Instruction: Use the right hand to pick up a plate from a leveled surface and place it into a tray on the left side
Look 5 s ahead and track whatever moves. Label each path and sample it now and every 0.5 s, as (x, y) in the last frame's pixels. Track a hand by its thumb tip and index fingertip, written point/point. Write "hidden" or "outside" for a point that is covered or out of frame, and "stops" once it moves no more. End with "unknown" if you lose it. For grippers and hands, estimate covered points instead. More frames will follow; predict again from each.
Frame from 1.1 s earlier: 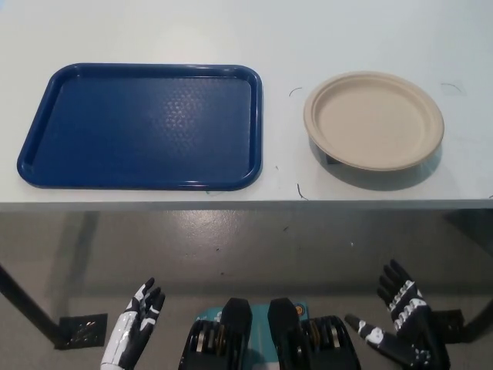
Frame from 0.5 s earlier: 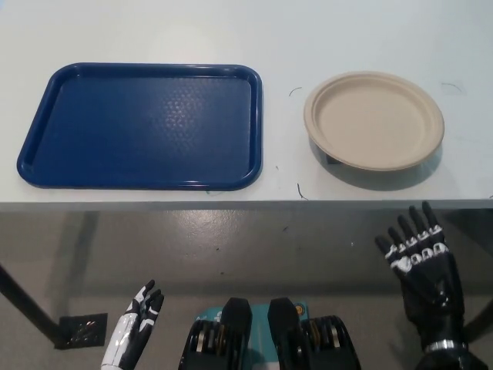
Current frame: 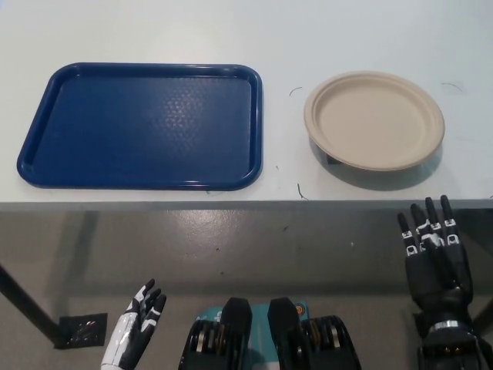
beige paper plate: (374, 121) (374, 121) (374, 121) (374, 121) (374, 121) (375, 121) (372, 118) (374, 118) (359, 105) (234, 44) (144, 82)
left robot hand: (164, 295)/(153, 280) (165, 285)/(152, 264) (166, 284)/(153, 262) (167, 283)/(154, 261) (168, 282)/(154, 259) (167, 282)/(153, 259) (168, 282)/(154, 260) (168, 281)/(154, 259) (168, 279)/(155, 257) (169, 280)/(157, 258) (173, 281)/(161, 258)
right robot hand: (414, 205)/(444, 197) (438, 185)/(441, 186) (435, 173)/(432, 171) (418, 171)/(413, 175) (404, 163)/(400, 173) (392, 142)/(392, 160) (381, 131)/(383, 149) (385, 132)/(387, 147) (378, 119)/(377, 135) (265, 58)/(271, 78) (167, 87)/(187, 92)

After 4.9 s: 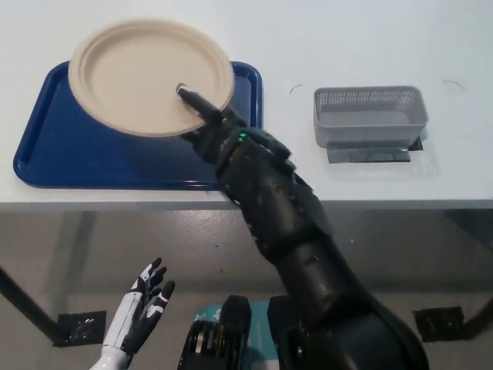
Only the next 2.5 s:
beige paper plate: (151, 78) (116, 100) (118, 116) stops
left robot hand: (172, 281)/(159, 258) (180, 281)/(167, 256) (180, 281)/(169, 256) (181, 284)/(169, 259) (182, 288)/(169, 263) (182, 292)/(169, 269)
right robot hand: (180, 88)/(193, 98) (115, 82)/(163, 67) (146, 60)/(194, 35) (248, 124)/(293, 98) (359, 241)/(410, 208) (394, 329)/(450, 286)

